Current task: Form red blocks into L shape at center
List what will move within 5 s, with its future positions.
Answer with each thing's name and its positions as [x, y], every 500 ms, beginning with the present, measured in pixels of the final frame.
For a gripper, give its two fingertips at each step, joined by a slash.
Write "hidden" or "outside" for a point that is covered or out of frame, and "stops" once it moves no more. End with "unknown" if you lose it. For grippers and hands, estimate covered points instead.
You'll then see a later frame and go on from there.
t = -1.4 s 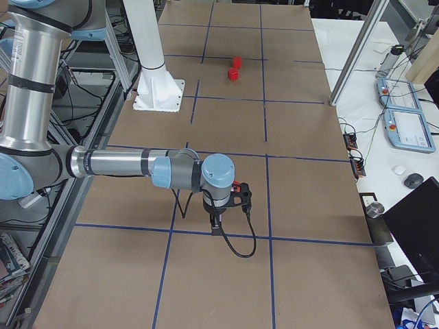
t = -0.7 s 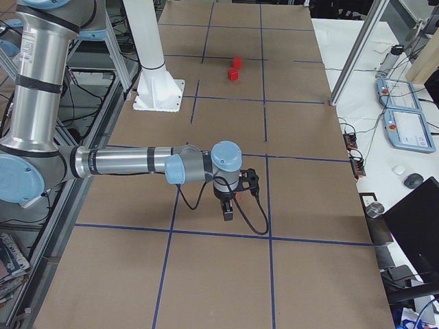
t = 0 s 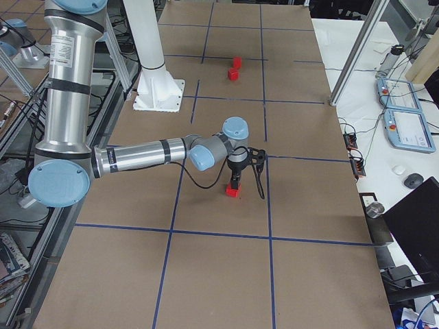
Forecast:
red block: [233, 190] [233, 190] [234, 190] [234, 187] [234, 175] [235, 159] [237, 132] [240, 104] [236, 97] [233, 96] [233, 97]
robot's right gripper: [240, 171]/[236, 189] [240, 176]/[236, 193] [238, 177]/[234, 194] [235, 180]/[231, 197] [234, 182]/[232, 192] [236, 152]/[235, 161] [238, 116]/[238, 124] [239, 100]/[240, 106] [235, 94]/[235, 100] stops

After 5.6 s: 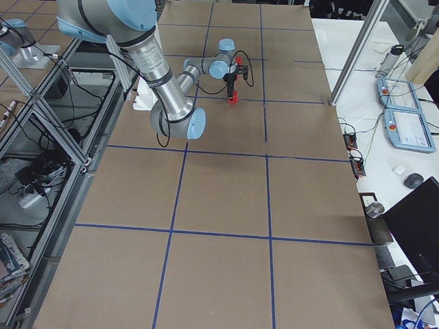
robot's left gripper: outside outside outside outside [251, 1]/[248, 6] [248, 14]/[247, 19] [238, 38]/[242, 45] [232, 57]/[238, 65] [231, 63]/[238, 71] [228, 66]/[235, 75] [228, 68]/[235, 77]
robot's right gripper: [233, 90]/[232, 100] [243, 83]/[242, 93] [258, 90]/[260, 101] [276, 123]/[284, 137] [269, 164]/[281, 181] [235, 193]/[244, 214] [225, 194]/[233, 216] [224, 195]/[232, 217] [223, 196]/[231, 218] stops

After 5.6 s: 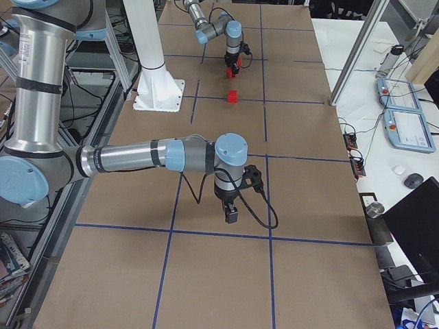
red block: [232, 73] [238, 69] [245, 77] [250, 84] [248, 88] [247, 92] [245, 96] stops
robot's left gripper: [228, 72]/[233, 78] [235, 70]/[238, 75] [242, 72]/[243, 77] [251, 85]/[251, 91] [250, 91]/[250, 97] [245, 94]/[246, 100] [244, 95]/[243, 101] [242, 96]/[242, 102] stops

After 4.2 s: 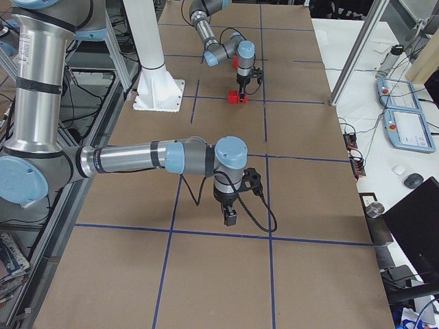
robot's left gripper: [241, 97]/[241, 103] [241, 97]/[241, 103] [241, 97]/[241, 103] [242, 93]/[241, 103] [248, 83]/[248, 92] [247, 65]/[247, 72] [244, 55]/[244, 63] [242, 53]/[242, 61] [240, 55]/[240, 64] [237, 58]/[237, 67] [237, 59]/[237, 68]

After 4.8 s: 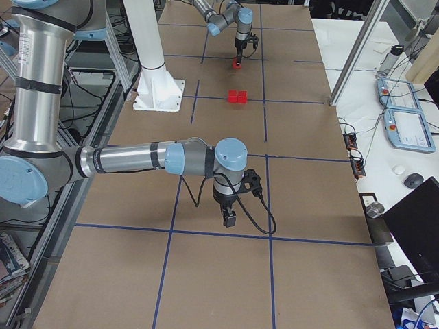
red block: [237, 63] [237, 63] [237, 63] [237, 63] [237, 63] [244, 59] [249, 56] [251, 62] [248, 73] [245, 82] [243, 87]
robot's left gripper: [237, 59]/[237, 67] [237, 59]/[237, 68] [237, 60]/[237, 68] [238, 59]/[238, 67] [239, 60]/[239, 67] [245, 58]/[245, 63] [251, 53]/[255, 58] [248, 60]/[255, 62] [247, 74]/[256, 75] [239, 83]/[248, 85] [239, 86]/[247, 87]

